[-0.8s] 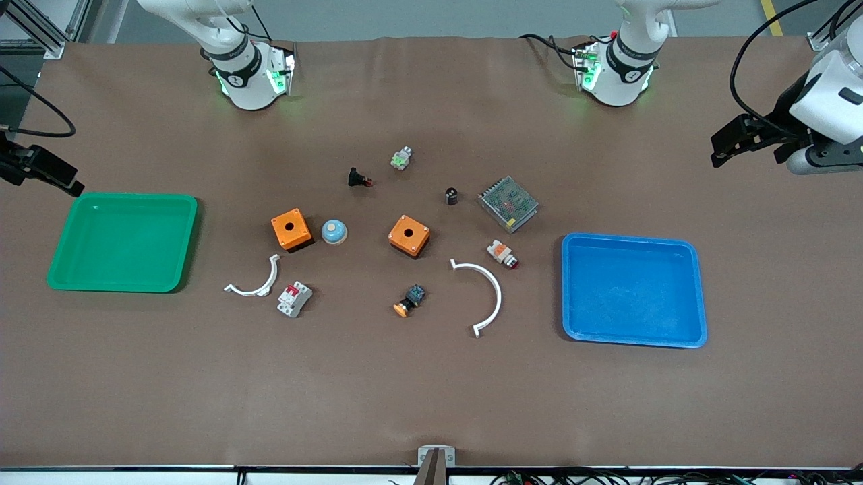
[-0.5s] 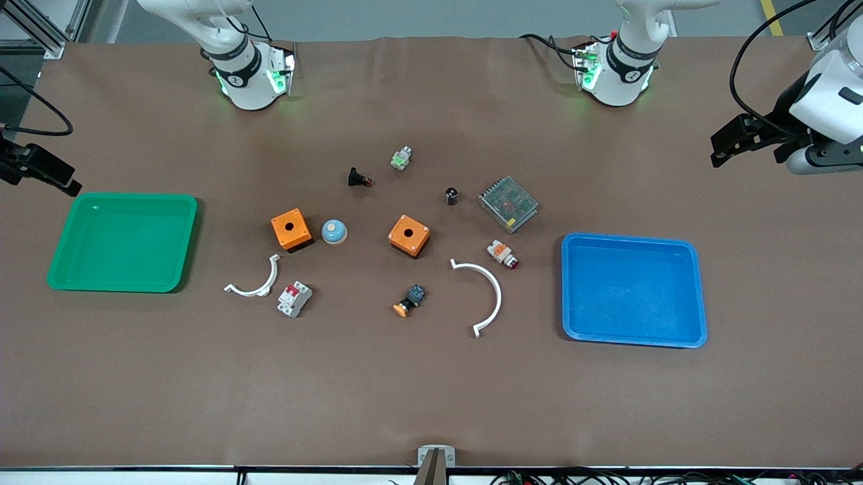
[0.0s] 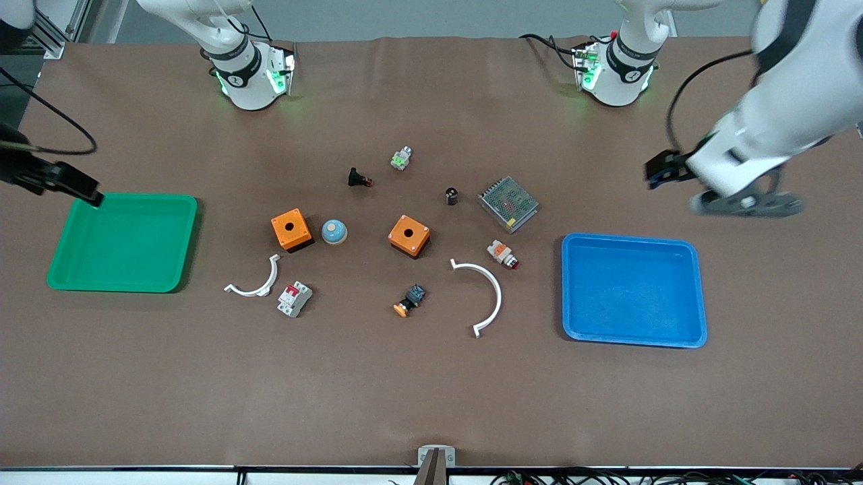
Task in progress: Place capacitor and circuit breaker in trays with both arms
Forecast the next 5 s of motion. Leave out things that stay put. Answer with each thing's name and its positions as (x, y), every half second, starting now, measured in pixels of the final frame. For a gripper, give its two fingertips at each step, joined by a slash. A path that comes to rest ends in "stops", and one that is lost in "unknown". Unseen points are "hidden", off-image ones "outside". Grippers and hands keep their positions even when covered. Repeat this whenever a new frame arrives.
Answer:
white circuit breaker with red switch: (294, 299) (294, 299) (294, 299) (294, 299) (293, 300) (239, 295) (185, 284) (148, 268) (144, 258) stops
small black cylindrical capacitor: (452, 195) (452, 195) hidden hidden hidden hidden hidden hidden (656, 286) stops
robot's left gripper: (654, 185)/(708, 186) (523, 213)/(565, 209) (450, 209)/(481, 194) (439, 209)/(463, 192) (446, 206)/(456, 199) (449, 214)/(458, 206) (538, 261)/(549, 253) (628, 282)/(639, 276) (655, 291)/(666, 286) (650, 302)/(677, 291) (698, 287)/(742, 278)
robot's right gripper: (46, 190)/(98, 201) (201, 236)/(235, 260) (272, 274)/(299, 298) (286, 286)/(310, 304) (290, 292)/(302, 300) (248, 289)/(261, 296) (173, 276)/(188, 280) (137, 261)/(152, 262) (136, 249)/(150, 249) (118, 250)/(150, 249) (71, 261)/(113, 256)

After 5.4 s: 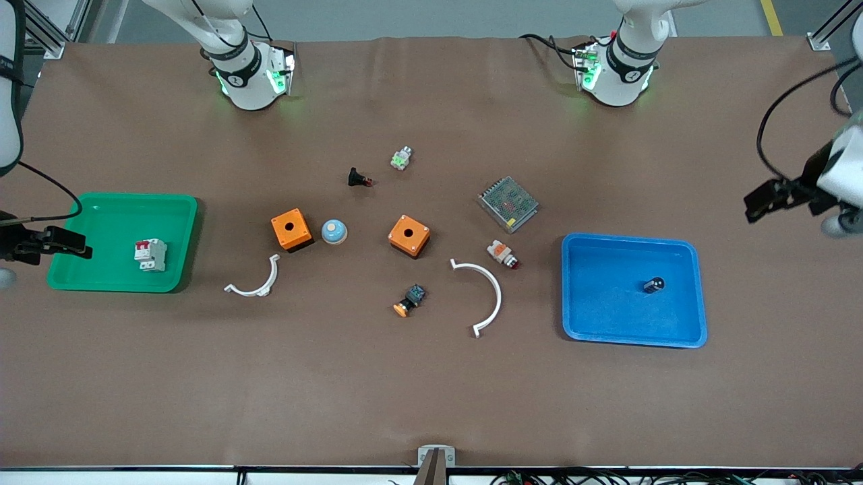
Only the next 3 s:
robot's left gripper: (751, 219)/(809, 212) (739, 161)/(798, 157) (722, 138)/(780, 136) (721, 145)/(779, 141) (717, 151)/(774, 147) stops
robot's right gripper: (40, 260)/(88, 254) (9, 241)/(64, 244) outside/(36, 218) outside/(42, 196) (7, 183)/(59, 190) (12, 181)/(67, 187) (1, 179)/(56, 186)

